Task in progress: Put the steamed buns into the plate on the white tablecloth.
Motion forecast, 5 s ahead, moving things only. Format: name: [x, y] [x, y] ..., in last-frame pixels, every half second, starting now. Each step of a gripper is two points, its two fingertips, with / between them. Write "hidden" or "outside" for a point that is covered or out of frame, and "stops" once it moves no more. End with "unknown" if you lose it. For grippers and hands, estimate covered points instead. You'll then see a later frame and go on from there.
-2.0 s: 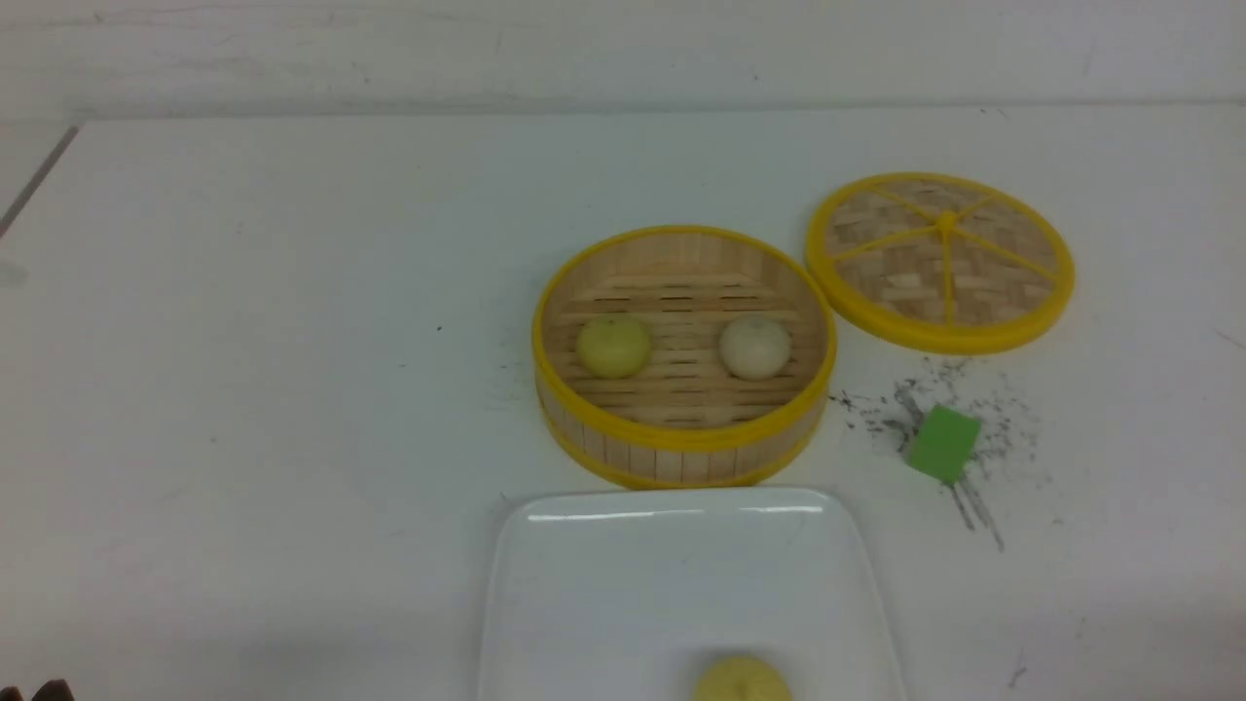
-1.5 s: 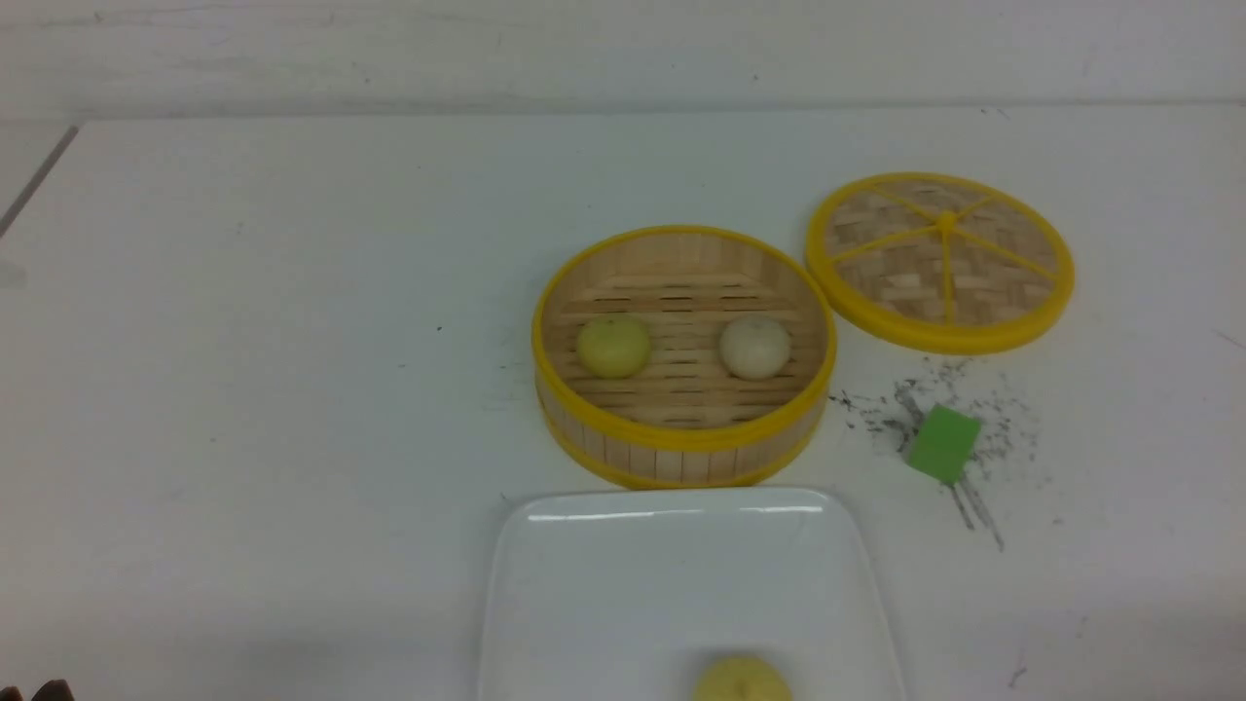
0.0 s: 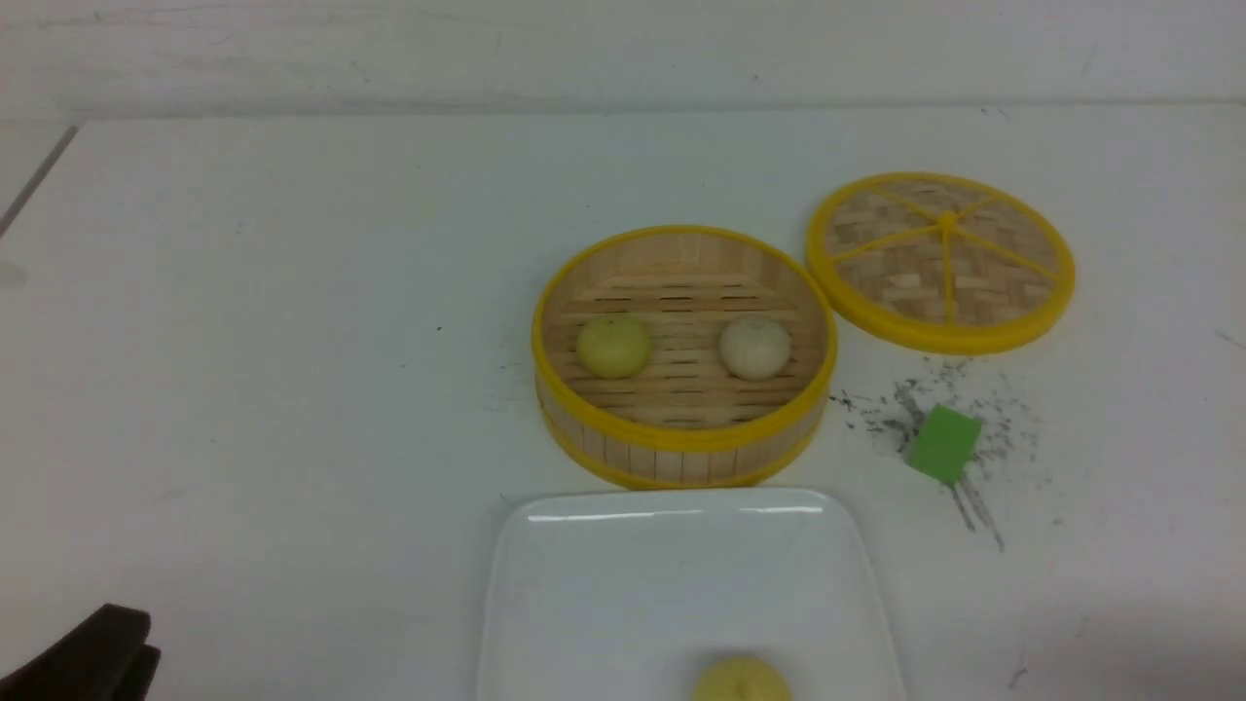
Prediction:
white steamed bun: [753, 347] [753, 347] [753, 347] [753, 347] [753, 347] [753, 347] [794, 322] [849, 349] [836, 504] [824, 628] [814, 623]
robot's left gripper: [128, 654]/[119, 624] [158, 572]/[174, 556] [258, 631]/[258, 631] [281, 607]/[283, 607] [277, 608]/[283, 606] [276, 608]/[284, 605] [274, 608]/[285, 604] [263, 610]/[277, 605] [253, 591]/[273, 585] [231, 395]/[285, 376] [530, 314]/[580, 308]
robot's right gripper: outside outside outside [986, 617]/[1021, 605] [760, 382]/[809, 352] [716, 349]/[782, 322] [757, 324]/[762, 322] [841, 428]/[847, 427] [764, 590]/[802, 579] [950, 435]/[1004, 414] [1201, 525]/[1201, 525]

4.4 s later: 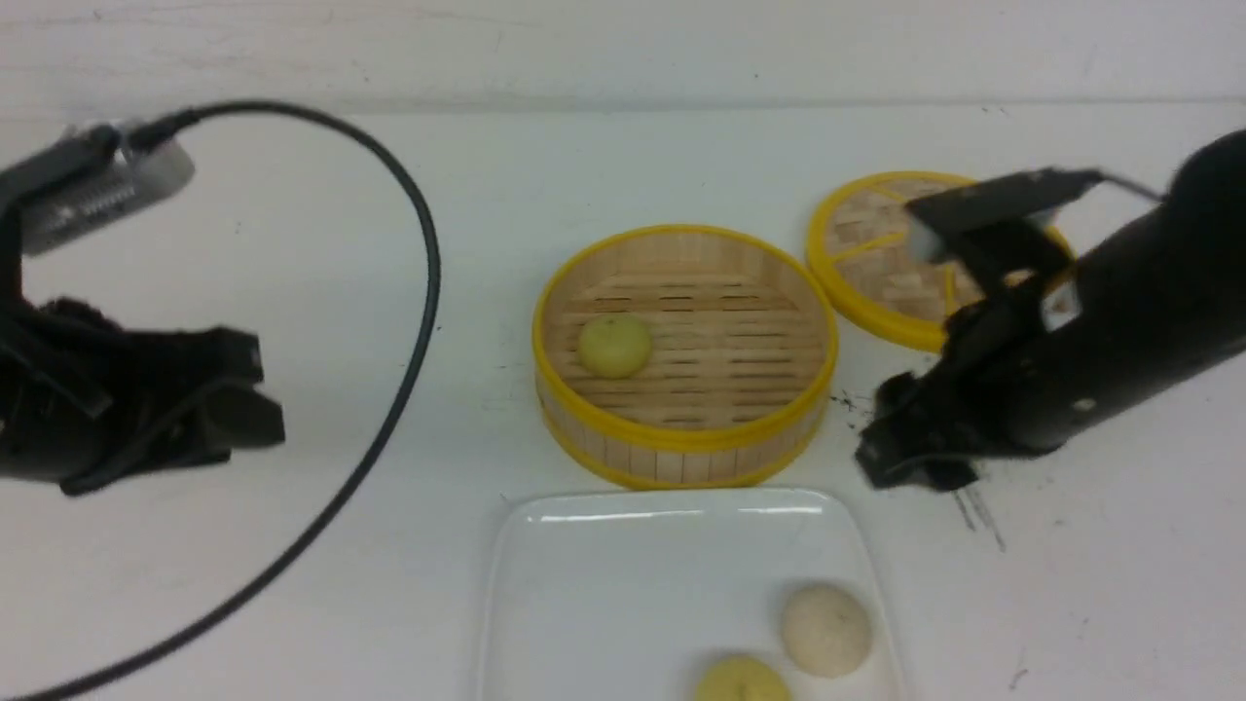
yellow steamed bun: [613, 345] [613, 345] [613, 345] [613, 346] [616, 201] [582, 245] [603, 521] [612, 613] stops
robot's left gripper: [229, 446]/[276, 431] [475, 326]/[526, 317] [578, 314]/[629, 324] [601, 324]/[642, 337] [613, 262]/[616, 263] [539, 8]/[544, 8] [604, 539]/[612, 541] [597, 573]/[652, 586] [625, 483]/[695, 497] [619, 460]/[690, 475] [615, 456]/[684, 473]
robot's right gripper: [851, 476]/[914, 449] [1197, 492]/[1197, 492] [1170, 528]/[1171, 528] [1161, 527]/[1164, 527] [1157, 528]/[1161, 527] [1156, 528]/[1162, 527] [1154, 529]/[1163, 526] [1234, 509]/[1244, 505] outside outside outside

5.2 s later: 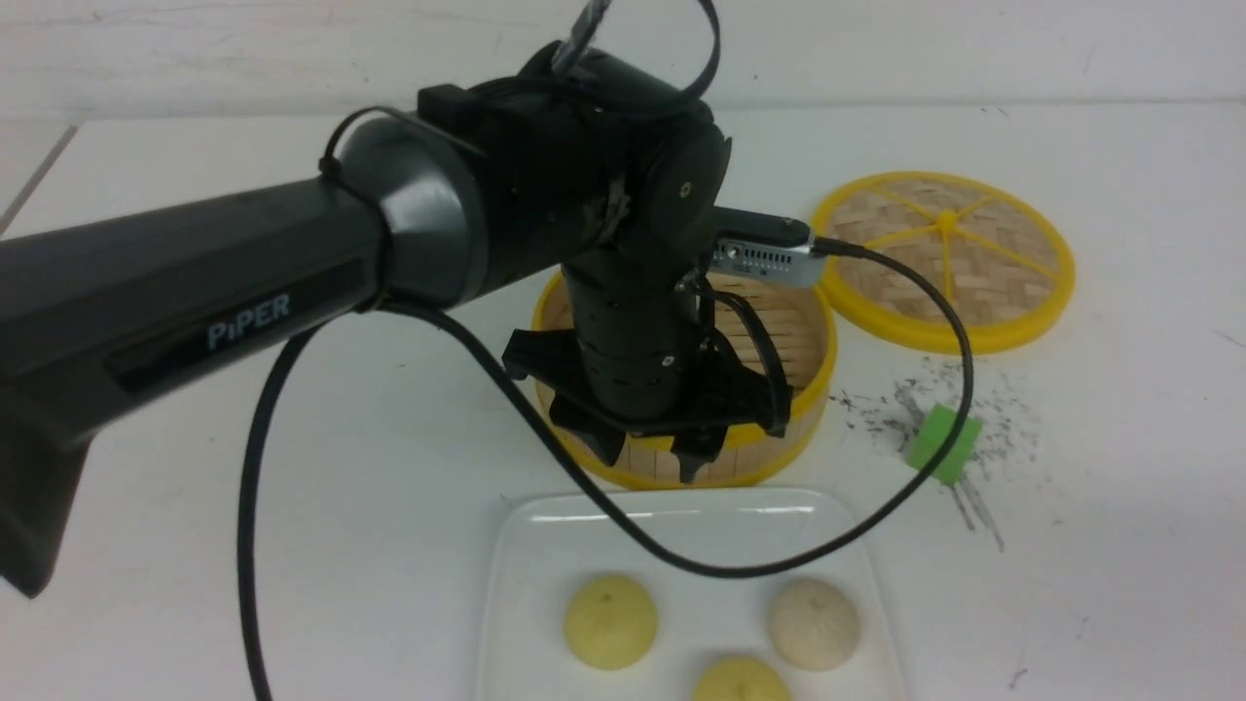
robot's left gripper: [620, 451]/[689, 467] [624, 443]/[692, 459] [618, 416]/[644, 425] [559, 280]/[559, 280] [311, 109]/[313, 110] [233, 465]/[237, 465] [291, 493]/[295, 494] [252, 554]/[259, 555] [149, 607]/[160, 609] [20, 695]/[34, 693] outside

